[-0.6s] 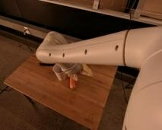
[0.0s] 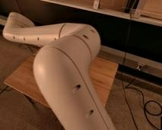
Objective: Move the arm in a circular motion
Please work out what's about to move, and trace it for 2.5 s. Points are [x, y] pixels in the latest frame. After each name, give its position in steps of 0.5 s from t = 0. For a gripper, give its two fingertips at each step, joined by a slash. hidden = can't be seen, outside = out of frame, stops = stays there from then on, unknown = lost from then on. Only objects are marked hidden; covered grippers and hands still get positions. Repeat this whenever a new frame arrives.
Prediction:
robot's right gripper: [52, 51]/[64, 45] [24, 67]/[36, 59] [16, 89]/[30, 78] [55, 87]/[70, 79] [66, 87]/[81, 80] [66, 87]/[81, 80]

